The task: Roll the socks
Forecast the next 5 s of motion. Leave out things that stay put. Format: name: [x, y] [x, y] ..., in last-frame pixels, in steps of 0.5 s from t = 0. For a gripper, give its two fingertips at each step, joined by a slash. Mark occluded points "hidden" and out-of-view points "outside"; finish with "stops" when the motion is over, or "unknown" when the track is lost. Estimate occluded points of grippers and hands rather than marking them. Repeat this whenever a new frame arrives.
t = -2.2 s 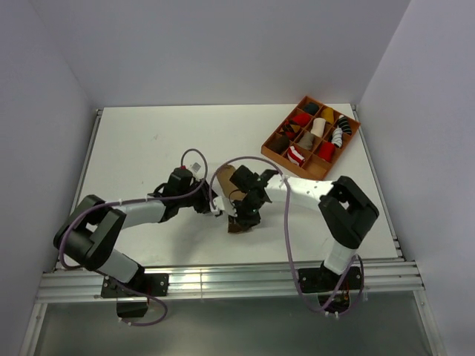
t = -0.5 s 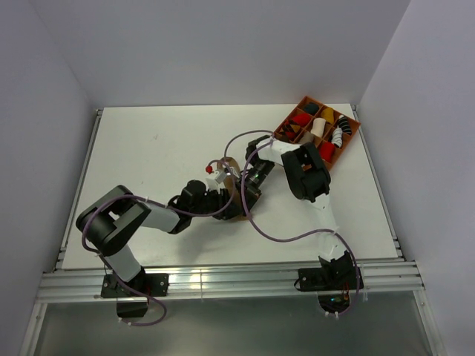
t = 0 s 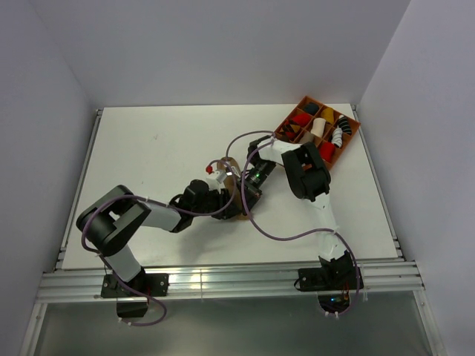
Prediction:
brown sock: [236, 190] [237, 191] [237, 193] [236, 195] [235, 197] [235, 198] [235, 199] [235, 200] stops
robot's left gripper: [236, 210]/[240, 211] [241, 212]/[241, 212] [237, 216]/[237, 216] [236, 224]/[236, 224] [237, 224]/[237, 224] [236, 224]/[236, 224] [235, 223]/[236, 223] [227, 212]/[231, 210] [224, 216]/[228, 216] [233, 209]/[238, 210] [235, 216]/[241, 217]
robot's right gripper: [244, 215]/[244, 215] [248, 216]/[248, 216] [258, 202]/[260, 199] [249, 223]/[249, 212] [244, 237]/[241, 226] [241, 230]/[241, 224] [242, 226]/[242, 225] stops

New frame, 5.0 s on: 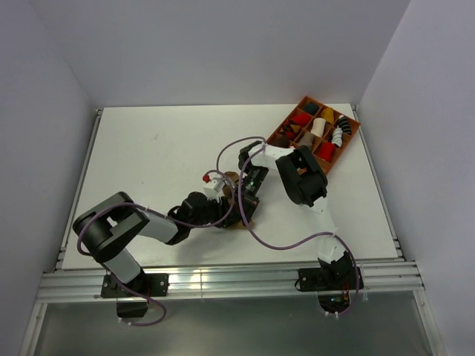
brown sock: [237, 202] [237, 202] [239, 203] [239, 204] [238, 207] [238, 207] [238, 207] [238, 207] [239, 208] [241, 210] [242, 211]
robot's left gripper: [235, 215]/[241, 217] [237, 219]/[240, 220] [242, 219]/[242, 219] [243, 221]/[243, 221] [239, 226]/[239, 226] [238, 228]/[238, 228] [237, 227]/[237, 227] [235, 225]/[236, 224] [225, 218]/[227, 216] [228, 212]/[233, 212] [237, 214]/[244, 217]
robot's right gripper: [244, 225]/[245, 225] [244, 225]/[245, 225] [246, 221]/[249, 219] [257, 207]/[260, 202] [255, 227]/[256, 214] [247, 238]/[244, 225] [244, 234]/[243, 229] [244, 230]/[243, 228] [246, 229]/[246, 228] stops

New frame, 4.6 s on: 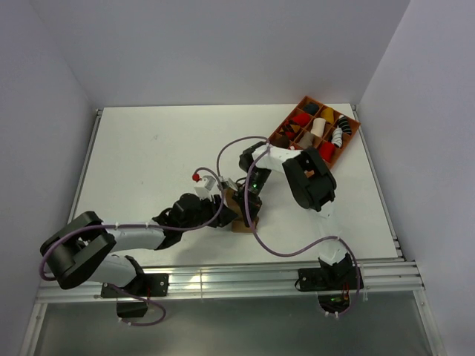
robot's left gripper: [231, 213]/[237, 214] [239, 217]/[245, 219] [239, 219]/[245, 222] [244, 223]/[245, 223] [248, 223]/[248, 223] [243, 225]/[243, 225] [239, 228]/[239, 228] [238, 230]/[238, 230] [238, 230]/[238, 230] [228, 224]/[232, 221] [217, 216]/[221, 214]
robot's right gripper: [247, 226]/[247, 226] [247, 225]/[247, 225] [247, 224]/[248, 223] [248, 224]/[249, 223] [250, 216]/[252, 213] [259, 199]/[262, 194] [256, 226]/[255, 215] [247, 238]/[243, 225] [245, 235]/[244, 231] [244, 230]/[243, 227] [244, 229]/[244, 227]

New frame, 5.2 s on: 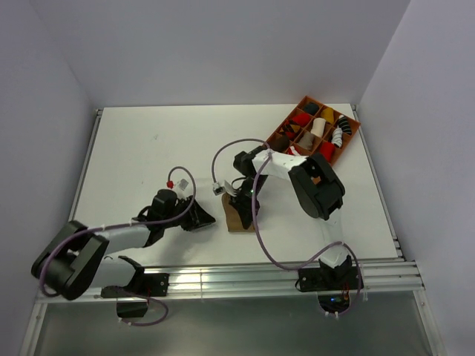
brown sock: [239, 214] [240, 214] [242, 214] [245, 215] [246, 216] [247, 216] [248, 217] [248, 217] [250, 219] [252, 222] [254, 224]
robot's left gripper: [211, 221]/[214, 219] [219, 208]/[225, 210] [234, 213]/[240, 216] [239, 219]/[245, 222] [245, 221]/[245, 221] [245, 221]/[245, 221] [246, 222]/[246, 222] [247, 222]/[247, 222] [247, 223]/[247, 223] [250, 226]/[250, 226] [252, 228]/[252, 228]
robot's right gripper: [245, 227]/[245, 225] [245, 226]/[245, 225] [248, 227]/[248, 227] [250, 228]/[250, 227] [252, 228]/[253, 228] [252, 226]/[255, 224] [253, 217]/[257, 214] [254, 216]/[258, 213] [259, 200]/[263, 196] [274, 191]/[279, 186] [280, 197]/[284, 190]

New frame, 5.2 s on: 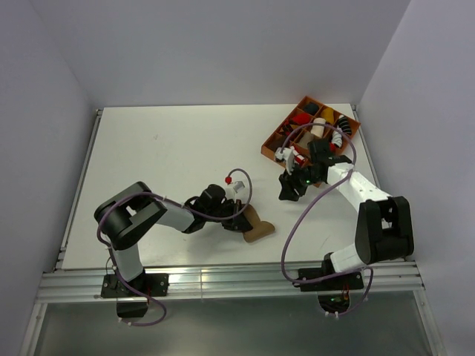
brown sock: [255, 225] [255, 227] [255, 231] [255, 230] [252, 229] [249, 227] [246, 225] stops
robot's left gripper: [252, 229]/[252, 229] [253, 231]/[253, 231] [252, 236]/[252, 236] [252, 236]/[252, 236] [251, 237]/[251, 237] [244, 225]/[245, 225] [222, 199]/[225, 198] [201, 196]/[205, 194] [226, 208]/[232, 210] [234, 219]/[244, 224] [239, 222]/[245, 226]
robot's right gripper: [279, 197]/[283, 189] [278, 210]/[280, 199] [273, 238]/[270, 223] [267, 247]/[262, 232] [260, 245]/[257, 237] [252, 239]/[251, 234] [250, 238]/[248, 233] [248, 232]/[247, 229] stops

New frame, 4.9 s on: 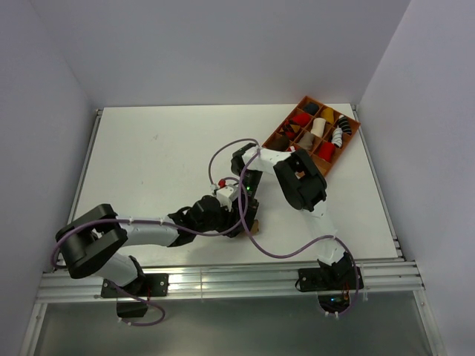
robot's left gripper: [238, 222]/[245, 227] [242, 224]/[242, 224] [243, 223]/[243, 223] [242, 222]/[242, 222] [243, 219]/[243, 219] [242, 219]/[242, 219] [241, 220]/[241, 220] [241, 219]/[241, 219] [236, 216]/[239, 216] [206, 199]/[206, 199] [187, 190]/[187, 190]
robot's right gripper: [247, 231]/[248, 229] [248, 231]/[248, 229] [249, 225]/[251, 221] [258, 209]/[260, 203] [264, 215]/[266, 203] [252, 233]/[250, 219] [247, 231]/[245, 218] [246, 226]/[245, 222] stops

